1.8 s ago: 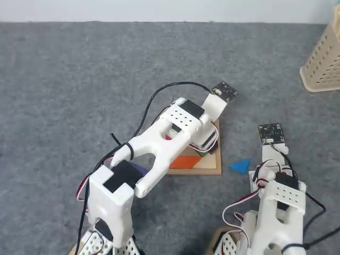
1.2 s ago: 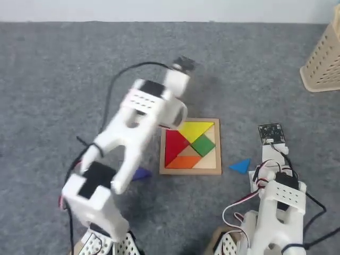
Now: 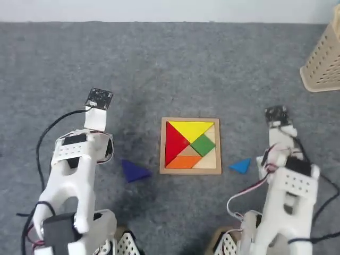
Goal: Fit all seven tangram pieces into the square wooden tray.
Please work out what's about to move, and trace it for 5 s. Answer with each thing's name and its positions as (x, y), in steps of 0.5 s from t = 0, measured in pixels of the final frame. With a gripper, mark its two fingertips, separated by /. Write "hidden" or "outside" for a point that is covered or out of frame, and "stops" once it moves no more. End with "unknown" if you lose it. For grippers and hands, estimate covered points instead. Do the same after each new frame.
small light blue triangle: (241, 166) (241, 166) (241, 166) (235, 160) (233, 161) hidden (237, 157) hidden hidden hidden (215, 129)
left gripper: (99, 154)/(109, 155) (99, 154)/(109, 155) (100, 154)/(109, 155) (96, 153)/(105, 154) (86, 152)/(97, 152) stops
right gripper: (271, 162)/(262, 164) (253, 157)/(245, 165) (251, 161)/(250, 177) (240, 154)/(231, 165) (235, 153)/(223, 162) (236, 154)/(224, 163) (244, 152)/(232, 160) (239, 156)/(229, 166) (236, 156)/(226, 166) (239, 150)/(228, 158) (219, 124)/(207, 127)

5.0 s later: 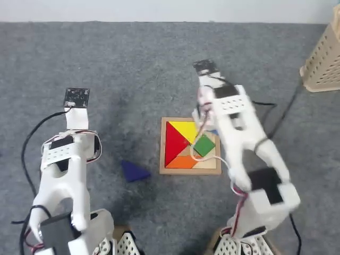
left gripper: (86, 152)/(97, 152) (86, 152)/(97, 152) (86, 152)/(97, 152) (86, 152)/(97, 152) (86, 152)/(97, 152) (86, 152)/(97, 152) (91, 151)/(101, 153) (111, 151)/(119, 160) (123, 163)/(130, 177) (125, 167)/(131, 185) (128, 162)/(134, 179)
right gripper: (219, 124)/(207, 127) (216, 127)/(204, 130) (227, 126)/(215, 128) (235, 131)/(223, 134) (228, 134)/(216, 137) (227, 132)/(216, 135) (234, 141)/(223, 145) (261, 168)/(251, 171) stops

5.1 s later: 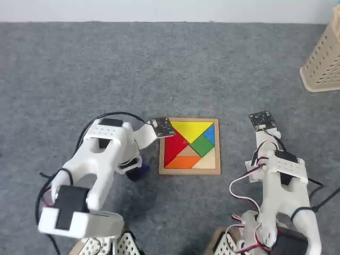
dark purple triangle: (134, 168) (128, 155) hidden hidden (128, 153) (126, 151) hidden hidden hidden hidden hidden
left gripper: (129, 161)/(135, 178) (130, 143)/(142, 150) (124, 155)/(134, 168) (124, 156)/(133, 172) (122, 154)/(131, 169) (123, 147)/(133, 161) (131, 136)/(141, 148) (177, 144)/(188, 154) (197, 149)/(209, 159) (201, 151)/(213, 161) (202, 152)/(214, 162)

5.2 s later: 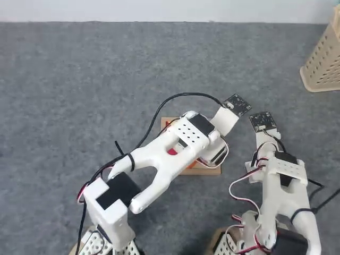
left gripper: (202, 152)/(214, 162) (202, 152)/(214, 162) (198, 149)/(210, 158) (186, 131)/(197, 137) (169, 114)/(178, 117) (146, 102)/(152, 103) (112, 113)/(117, 112) (81, 125)/(86, 126) (98, 157)/(105, 157) stops
right gripper: (262, 171)/(252, 174) (262, 171)/(252, 174) (262, 171)/(252, 174) (262, 171)/(252, 174) (262, 171)/(252, 174) (258, 176)/(249, 179) (255, 181)/(247, 184) (260, 184)/(252, 186) stops

